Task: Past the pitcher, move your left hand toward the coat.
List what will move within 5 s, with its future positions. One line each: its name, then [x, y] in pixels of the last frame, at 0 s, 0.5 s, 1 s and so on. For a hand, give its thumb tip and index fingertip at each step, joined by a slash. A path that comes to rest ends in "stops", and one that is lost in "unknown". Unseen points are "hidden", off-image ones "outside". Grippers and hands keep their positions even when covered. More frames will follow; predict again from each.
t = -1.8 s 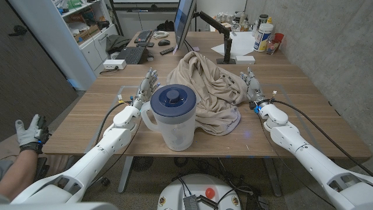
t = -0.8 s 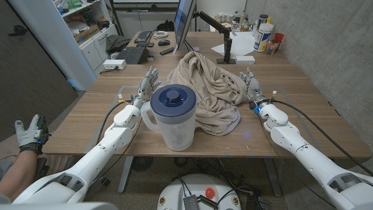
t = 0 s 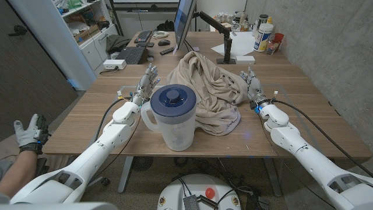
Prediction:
left robot hand: [151, 64]/[156, 67] [150, 62]/[154, 65] [149, 59]/[153, 62] [151, 56]/[154, 59] [154, 52]/[155, 56] [157, 49]/[157, 55] [161, 47]/[159, 53] [165, 46]/[162, 51] [169, 45]/[165, 48] [173, 44]/[167, 46] [176, 45]/[170, 44]

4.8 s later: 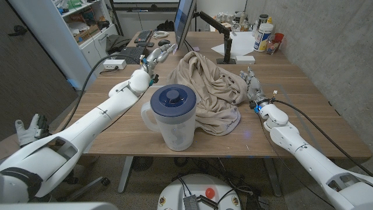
left robot hand: [175, 44]/[170, 45] [177, 45]/[170, 44] [176, 44]/[170, 43] [176, 44]/[170, 42] [176, 43]/[169, 41] [178, 42]/[170, 37] [180, 41]/[174, 31] [184, 41]/[176, 28] [188, 41]/[181, 27] [192, 40]/[185, 26] [194, 40]/[189, 27]

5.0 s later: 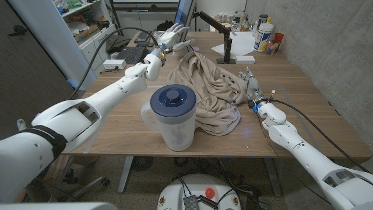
left robot hand: [194, 40]/[189, 27] [196, 40]/[191, 27] [198, 41]/[193, 26] [201, 42]/[197, 28] [203, 44]/[200, 29] [206, 46]/[203, 30] [208, 47]/[205, 31] [209, 49]/[206, 33] [210, 51]/[207, 35] [209, 52]/[207, 37] [210, 52]/[207, 38]

